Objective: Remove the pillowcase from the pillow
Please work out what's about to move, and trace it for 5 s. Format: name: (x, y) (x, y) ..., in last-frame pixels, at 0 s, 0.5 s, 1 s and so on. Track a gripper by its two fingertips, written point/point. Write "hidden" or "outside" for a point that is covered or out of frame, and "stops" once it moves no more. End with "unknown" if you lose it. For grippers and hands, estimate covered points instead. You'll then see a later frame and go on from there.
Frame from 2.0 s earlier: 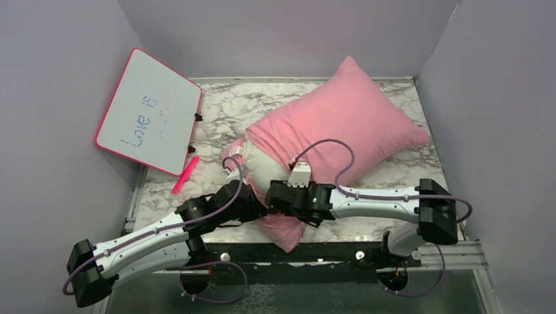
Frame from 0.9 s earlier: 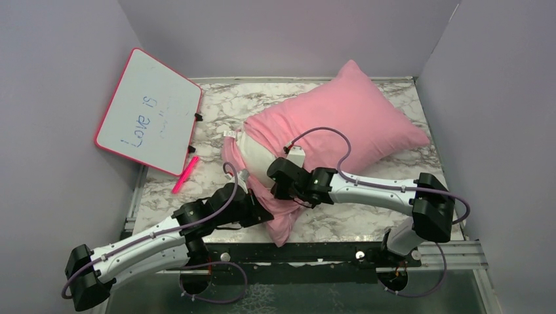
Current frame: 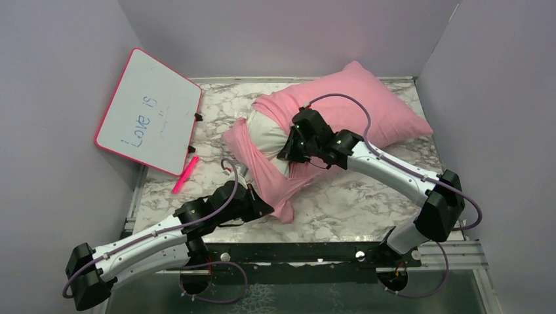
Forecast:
pink pillowcase: (323, 128) (324, 128) (325, 129) (327, 130) (328, 131) (329, 132) (330, 135) (336, 139) stops
white pillow: (325, 128) (326, 127) (328, 128) (329, 129) (331, 131) (333, 133) (335, 135) (341, 137) (340, 138) stops
robot's left gripper: (272, 212)/(272, 212) (277, 214)/(277, 214) (276, 219)/(276, 219) (278, 220)/(278, 220) (283, 216)/(283, 216) (281, 215)/(281, 215) (281, 214)/(281, 214) (267, 215)/(268, 215) (268, 208)/(282, 204) (270, 193)/(285, 186) (277, 188)/(287, 183)
robot's right gripper: (280, 155)/(281, 155) (283, 152)/(283, 152) (293, 153)/(293, 153) (295, 156)/(295, 156) (306, 156)/(307, 156) (309, 157)/(310, 157) (315, 159)/(316, 159) (323, 159)/(324, 159) (305, 169)/(305, 169) (306, 175)/(306, 175) (306, 176)/(306, 176)

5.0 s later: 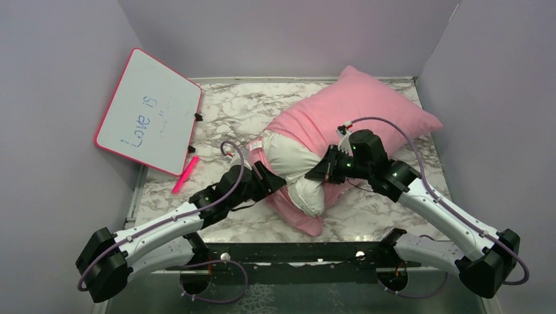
pink pillowcase: (340, 139) (340, 139) (340, 140) (340, 141) (340, 141) (340, 141) (339, 140) (339, 138) (351, 147) stops
white pillow: (338, 141) (338, 141) (337, 142) (335, 146) (335, 146) (335, 147) (333, 142) (333, 140) (348, 150) (352, 153) (352, 153)
robot's left gripper: (276, 187)/(286, 181) (285, 192)/(285, 192) (280, 199)/(280, 199) (279, 204)/(279, 204) (278, 204)/(278, 204) (276, 204)/(276, 204) (281, 200)/(281, 200) (287, 197)/(288, 197) (258, 198)/(270, 191) (248, 190)/(266, 184) (250, 190)/(270, 184)
robot's right gripper: (306, 176)/(306, 176) (305, 176)/(305, 176) (310, 176)/(310, 176) (303, 194)/(318, 192) (295, 215)/(316, 211) (296, 213)/(299, 212) (289, 185)/(290, 185) (284, 181)/(285, 181) (317, 204)/(319, 204) (322, 201)/(342, 195) (283, 185)/(303, 173)

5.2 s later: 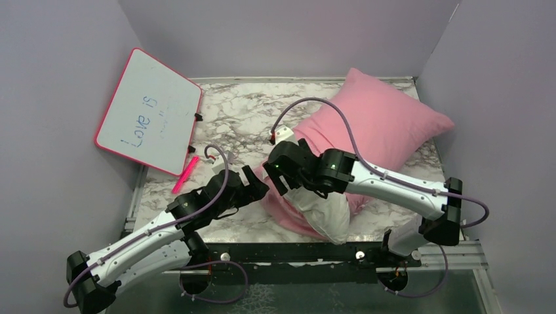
robot's left gripper: (249, 193)/(268, 187) (252, 194)/(271, 189) (279, 184)/(284, 183) (257, 187)/(258, 187) (253, 186)/(269, 180) (276, 181)/(276, 181) (267, 180)/(267, 180) (264, 178)/(264, 178) (249, 188)/(264, 183) (254, 205)/(268, 200) (262, 204)/(273, 199)
robot's right gripper: (278, 181)/(300, 167) (299, 181)/(299, 181) (300, 186)/(300, 186) (308, 180)/(308, 180) (307, 181)/(307, 181) (306, 184)/(306, 184) (308, 181)/(308, 181) (308, 176)/(308, 176) (290, 186)/(305, 182) (285, 203)/(305, 189) (299, 193)/(305, 191)

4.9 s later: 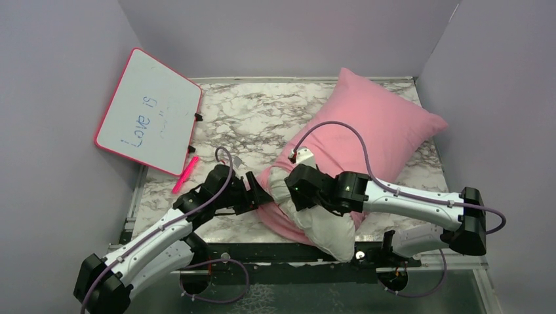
pink pillowcase: (353, 150) (353, 150) (353, 150) (353, 149) (352, 149) (351, 148) (350, 147) (347, 147) (345, 147) (341, 146) (341, 143)
white pillow: (351, 160) (351, 160) (351, 159) (351, 158) (351, 157) (350, 155) (345, 152) (341, 153) (337, 151) (328, 153) (327, 152)
robot's left gripper: (259, 205)/(273, 199) (264, 204)/(274, 200) (275, 199)/(275, 199) (274, 199)/(274, 199) (273, 197)/(273, 197) (264, 182)/(264, 182) (251, 174)/(251, 174) (245, 180)/(254, 176) (238, 181)/(251, 172) (240, 185)/(252, 175) (250, 198)/(263, 189)
robot's right gripper: (294, 198)/(307, 191) (301, 191)/(301, 191) (287, 200)/(296, 193) (285, 216)/(300, 193) (297, 193)/(297, 193) (297, 178)/(297, 178) (295, 177)/(295, 177) (282, 184)/(282, 184) (268, 170)/(271, 169) (281, 179)/(297, 170) (313, 215)/(328, 214)

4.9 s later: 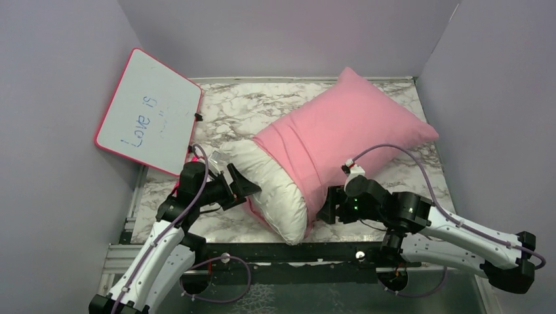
pink pillowcase: (341, 144) (341, 138) (342, 137) (333, 139) (329, 139) (329, 138) (330, 136) (326, 137) (322, 139) stops
white pillow: (328, 153) (327, 148) (328, 146) (318, 146) (314, 146) (313, 144) (312, 142) (309, 145) (306, 149) (304, 153) (305, 157)
robot's left gripper: (247, 197)/(260, 188) (272, 218)/(286, 214) (287, 209)/(293, 207) (264, 190)/(264, 190) (259, 194)/(259, 194) (262, 188)/(262, 188) (258, 183)/(258, 183) (246, 190)/(246, 190) (248, 199)/(248, 199) (233, 202)/(253, 195) (230, 176)/(257, 171)
robot's right gripper: (317, 214)/(333, 212) (303, 205)/(304, 205) (311, 203)/(311, 203) (321, 185)/(322, 186) (296, 214)/(310, 208) (291, 202)/(301, 200) (315, 190)/(315, 190) (313, 189)/(319, 190) (308, 180)/(324, 177) (303, 183)/(303, 183) (305, 205)/(305, 205)

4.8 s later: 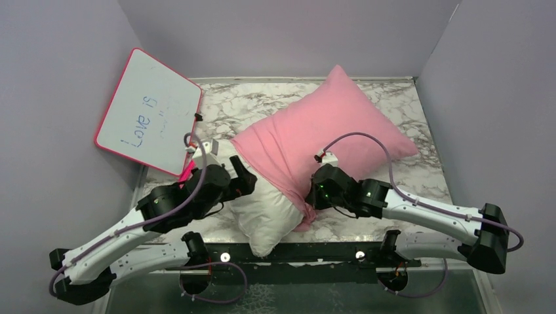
pink pillowcase: (322, 142) (321, 145) (320, 145) (319, 147) (328, 168) (338, 185) (340, 184) (343, 183) (344, 182) (347, 183) (353, 181)
white pillow: (305, 156) (304, 158) (303, 158) (303, 160) (311, 175) (319, 187) (320, 187) (321, 186) stops
robot's left gripper: (230, 183)/(255, 177) (215, 174)/(240, 165) (244, 171)/(245, 171) (246, 175)/(246, 175) (249, 176)/(249, 176) (252, 172)/(252, 172) (251, 173)/(251, 173) stops
robot's right gripper: (307, 201)/(307, 201) (302, 205)/(302, 205) (289, 186)/(301, 180) (295, 106)/(320, 103) (325, 147)/(339, 149) (313, 138)/(332, 137) (283, 146)/(290, 144) (313, 130)/(313, 130) (292, 125)/(312, 121) (289, 139)/(289, 139) (305, 126)/(311, 125)

